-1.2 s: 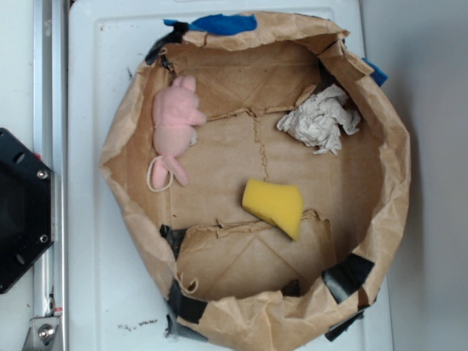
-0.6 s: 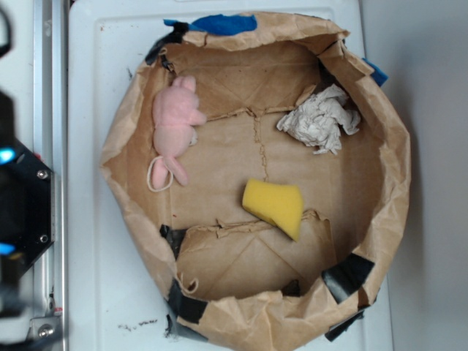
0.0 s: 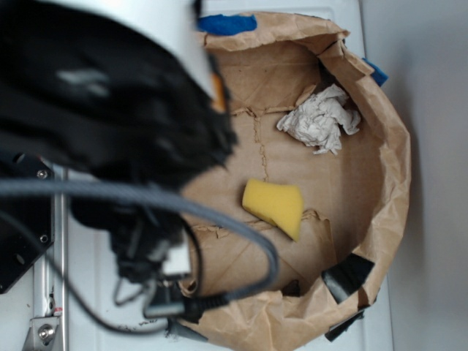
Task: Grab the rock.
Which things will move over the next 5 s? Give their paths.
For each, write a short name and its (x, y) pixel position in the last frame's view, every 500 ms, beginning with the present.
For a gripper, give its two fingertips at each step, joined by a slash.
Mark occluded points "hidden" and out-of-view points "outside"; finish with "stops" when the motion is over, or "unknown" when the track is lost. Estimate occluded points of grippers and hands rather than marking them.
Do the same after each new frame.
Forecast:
robot's right gripper: (136, 122)/(154, 232) (238, 145)/(209, 241) (280, 126)/(223, 202) (303, 130)/(246, 190) (311, 142)/(255, 190) (315, 185)/(253, 224) (309, 193)/(243, 231) (308, 192)/(243, 228) (310, 223)/(244, 247) (327, 253)/(258, 268) (310, 273)/(243, 283)

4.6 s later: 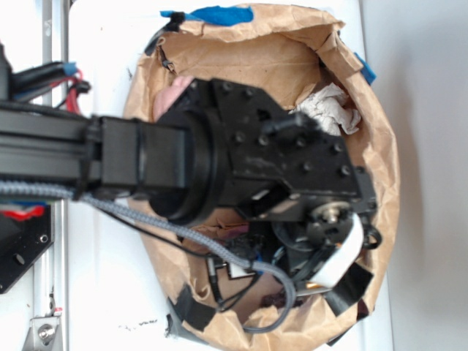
dark brown rock: (284, 302) (284, 302) (284, 302) (284, 302) (284, 302) (284, 302) (284, 302) (284, 302) hidden hidden (258, 228)
robot's right gripper: (330, 256)/(261, 269) (310, 273)/(242, 284) (318, 269)/(250, 285) (326, 274)/(258, 290) (325, 278)/(260, 294) (317, 292)/(252, 301) (314, 302)/(249, 309) (317, 321)/(253, 328) (316, 327)/(263, 334) (308, 308)/(255, 317) (299, 245)/(240, 266)

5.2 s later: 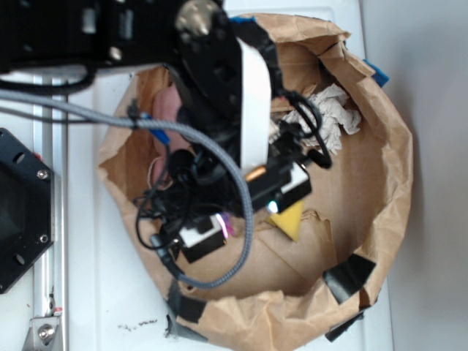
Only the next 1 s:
robot's right gripper: (286, 227)/(228, 256) (241, 172)/(197, 227) (183, 149)/(174, 219)

